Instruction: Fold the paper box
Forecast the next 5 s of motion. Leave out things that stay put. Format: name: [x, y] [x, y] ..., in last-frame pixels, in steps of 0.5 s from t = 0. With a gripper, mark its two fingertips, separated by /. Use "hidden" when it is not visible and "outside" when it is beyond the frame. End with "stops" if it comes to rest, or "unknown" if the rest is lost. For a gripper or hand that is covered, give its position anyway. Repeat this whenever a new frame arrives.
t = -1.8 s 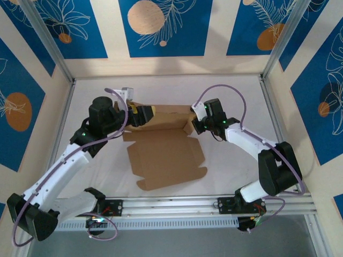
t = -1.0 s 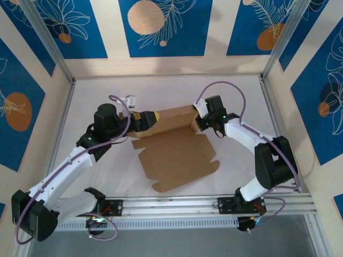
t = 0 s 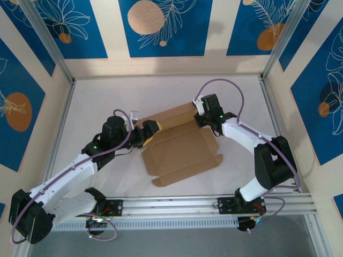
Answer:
brown cardboard box: [175, 143] [175, 147] [175, 151] [177, 150] [178, 148] [177, 146] [174, 146] [174, 145] stops
robot's left gripper: [153, 135]/[161, 127] [143, 95]/[157, 96] [164, 118]/[175, 120] [168, 121]/[174, 122] [168, 119]/[174, 120] [168, 118]/[174, 118] [171, 118]/[177, 118] [168, 117]/[174, 117] [169, 116]/[174, 116] [170, 115]/[174, 113] [165, 113]/[172, 112]
robot's right gripper: [200, 115]/[201, 114] [195, 120]/[196, 119] [193, 120]/[194, 119] [190, 118]/[191, 117] [188, 114]/[190, 114] [189, 114]/[190, 114] [188, 120]/[192, 118] [184, 119]/[190, 117] [187, 116]/[188, 115] [187, 114]/[188, 114] [185, 118]/[200, 114]

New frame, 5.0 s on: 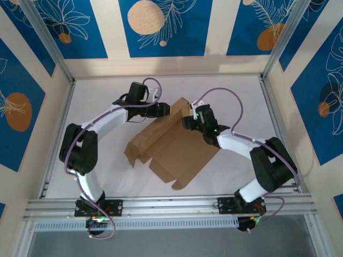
brown cardboard box: [175, 143] [175, 143] [175, 143] [175, 143] [175, 143] [174, 146] [176, 145] [181, 145] [184, 145] stops
robot's left gripper: [164, 113]/[171, 111] [150, 100]/[158, 100] [132, 126]/[140, 123] [134, 140]/[142, 135] [139, 137]/[146, 130] [146, 131]/[151, 126] [157, 120]/[159, 117] [169, 113]/[169, 112] [171, 114]/[171, 113] stops
robot's right gripper: [185, 118]/[199, 114] [202, 105]/[209, 104] [188, 92]/[189, 92] [169, 103]/[174, 102] [169, 104]/[175, 102] [175, 108]/[182, 107] [188, 111]/[195, 111] [196, 114]/[203, 115] [191, 115]/[202, 116] [190, 116]/[202, 116] [208, 114]/[221, 117]

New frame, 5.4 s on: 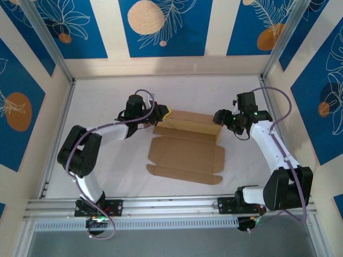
robot's left gripper: [171, 112]/[172, 111] [167, 116]/[171, 110] [149, 115]/[154, 113] [148, 124]/[155, 123] [150, 120]/[159, 118] [146, 125]/[156, 123] [149, 129]/[154, 128] [152, 128]/[159, 127] [151, 127]/[160, 126] [153, 125]/[161, 124] [156, 124]/[163, 122]
robot's right gripper: [217, 120]/[230, 126] [215, 120]/[224, 126] [215, 119]/[224, 124] [215, 119]/[224, 124] stops

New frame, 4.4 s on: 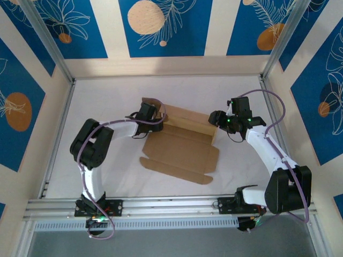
brown cardboard box: [181, 141] [181, 141] [181, 141] [180, 140] [178, 140] [179, 142] [179, 143] [179, 143] [178, 143] [180, 145] [185, 150]
robot's left gripper: [150, 125]/[160, 125] [154, 125]/[161, 123] [163, 123]/[169, 121] [164, 126]/[170, 124] [164, 127]/[171, 125] [159, 131]/[167, 130] [145, 114]/[155, 115] [124, 106]/[133, 103] [140, 119]/[145, 115] [149, 119]/[155, 116] [148, 121]/[156, 123]
robot's right gripper: [211, 120]/[221, 124] [211, 119]/[221, 124] [210, 120]/[220, 124] [210, 119]/[220, 124] [209, 119]/[219, 124] [210, 119]/[220, 123] [209, 121]/[220, 123] [208, 121]/[219, 123] [206, 118]/[218, 120] [205, 115]/[217, 117] [207, 114]/[218, 117]

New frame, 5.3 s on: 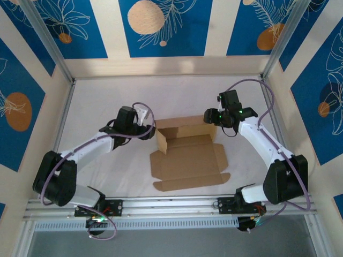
brown cardboard box: [188, 153] [189, 154] [189, 154] [187, 153] [186, 153] [183, 151] [177, 152] [185, 147] [181, 146] [174, 147] [169, 146]
robot's left gripper: [144, 125]/[154, 129] [137, 124]/[150, 130] [142, 133]/[153, 141] [147, 132]/[158, 141] [153, 128]/[164, 138] [153, 126]/[161, 132] [152, 124]/[154, 126] [158, 119]/[159, 120] [154, 117]/[155, 118] [158, 112]/[159, 113] [156, 110]/[157, 111]
robot's right gripper: [207, 118]/[218, 120] [208, 120]/[219, 122] [208, 120]/[219, 122] [207, 120]/[218, 123] [207, 120]/[218, 123] [206, 121]/[217, 124] [201, 127]/[212, 130] [206, 116]/[219, 120] [198, 118]/[212, 122] [199, 129]/[213, 131] [203, 134]/[218, 137]

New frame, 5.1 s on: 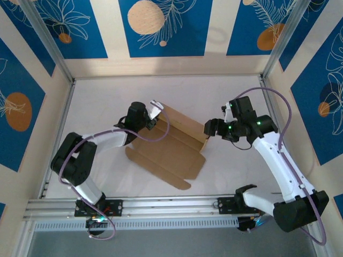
brown cardboard box: [168, 146] [175, 147] [176, 148] [176, 147] [176, 147] [173, 147] [170, 146] [172, 144] [180, 144] [183, 142] [183, 140]
robot's left gripper: [155, 110]/[156, 111] [164, 111]/[165, 113] [166, 114]/[168, 116] [165, 116]/[166, 117] [167, 115]/[167, 115] [167, 115]/[168, 116] [165, 114]/[166, 114] [165, 112]/[165, 112] [166, 111]/[170, 113] [161, 103]/[173, 110] [145, 103]/[158, 109]
robot's right gripper: [206, 131]/[220, 134] [184, 114]/[190, 115] [176, 119]/[178, 119] [176, 120]/[177, 120] [179, 107]/[185, 110] [176, 114]/[181, 118] [173, 113]/[177, 116] [171, 111]/[175, 114] [183, 103]/[191, 109] [190, 106]/[198, 108] [189, 114]/[195, 115]

